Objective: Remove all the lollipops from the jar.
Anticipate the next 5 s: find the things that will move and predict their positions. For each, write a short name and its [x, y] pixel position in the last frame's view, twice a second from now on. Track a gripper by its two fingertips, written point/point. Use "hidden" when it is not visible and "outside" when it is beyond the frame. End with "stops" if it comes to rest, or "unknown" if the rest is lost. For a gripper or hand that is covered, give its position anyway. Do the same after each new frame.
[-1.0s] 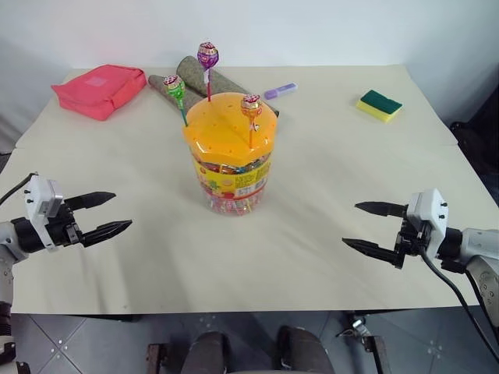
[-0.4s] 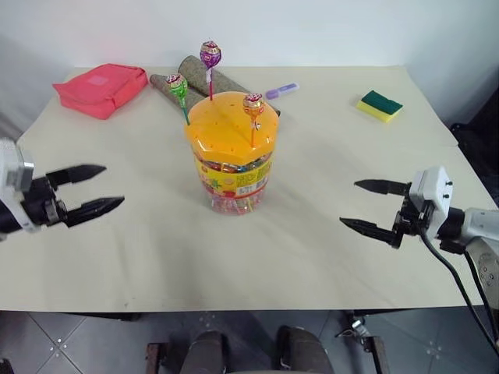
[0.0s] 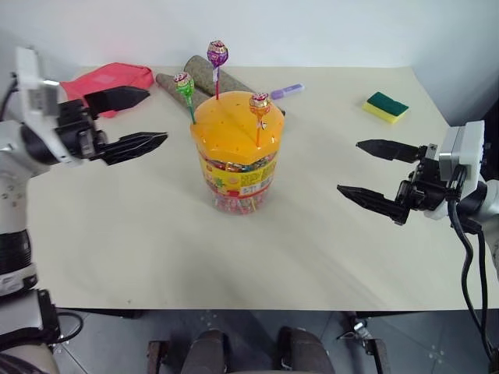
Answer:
green lollipop: [186, 92] [183, 82] [174, 64] [125, 89] [108, 186] [103, 200] [96, 200] [96, 200] hidden hidden hidden
purple lollipop: [218, 64] [218, 64] [217, 64] [216, 62] [217, 62] [214, 61] [211, 60] [209, 59] [208, 58] [192, 74] [160, 119]
orange lollipop: [260, 115] [261, 115] [262, 114] [259, 113] [260, 112] [258, 111] [255, 111] [255, 111] [255, 111] [252, 108] [246, 110]
left gripper: [150, 93]/[168, 135] [178, 85]/[189, 107] [188, 70]/[193, 74] [134, 89]/[138, 91] [107, 194]/[120, 197] [85, 193]/[115, 201] [112, 134]/[142, 156] [177, 83]/[196, 109] [217, 66]/[227, 82] [217, 81]/[220, 87] [181, 125]/[184, 130]
right gripper: [356, 144]/[337, 186] [363, 134]/[341, 177] [370, 129]/[346, 174] [361, 127]/[341, 173] [350, 131]/[333, 176] [350, 136]/[333, 181] [359, 132]/[341, 177] [369, 125]/[348, 170] [373, 121]/[347, 166] [371, 121]/[347, 167] [364, 124]/[347, 171]

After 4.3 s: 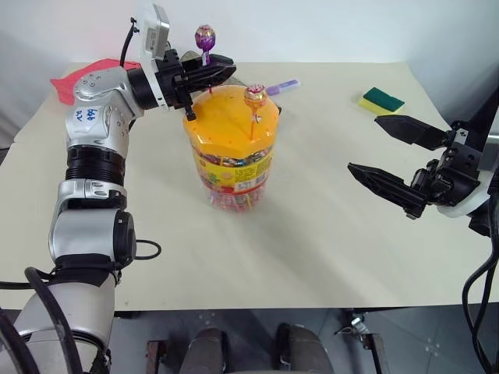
green lollipop: hidden hidden hidden hidden [96, 200] [96, 200] [95, 201] [89, 204] [84, 206] [79, 208] [79, 208]
purple lollipop: [207, 53] [175, 98] [144, 143] [119, 189] [125, 216] [139, 210] [145, 205] [139, 208] [134, 209] stops
orange lollipop: [255, 107] [249, 109] [242, 111] [237, 112] [237, 112] [237, 112] [235, 112] [226, 114] [221, 117] [217, 120] [216, 71]
candy jar with orange lid: [232, 145] [230, 146] [229, 147] [228, 147] [228, 147] [228, 147] [227, 147] [220, 148] [215, 148] stops
left gripper: [233, 61]/[236, 68] [197, 105]/[201, 110] [162, 149]/[166, 152] [132, 194]/[136, 197] [122, 223]/[137, 229] [108, 208]/[140, 222] [107, 159]/[138, 181] [126, 125]/[145, 160] [119, 128]/[133, 169] [106, 141]/[116, 185] [102, 141]/[112, 186]
right gripper: [374, 119]/[347, 165] [368, 123]/[347, 169] [361, 126]/[346, 174] [355, 130]/[346, 177] [352, 132]/[345, 179] [354, 131]/[346, 177] [354, 119]/[343, 166] [322, 96]/[309, 143] [268, 102]/[259, 136] [208, 115]/[206, 134] [199, 73]/[197, 80]

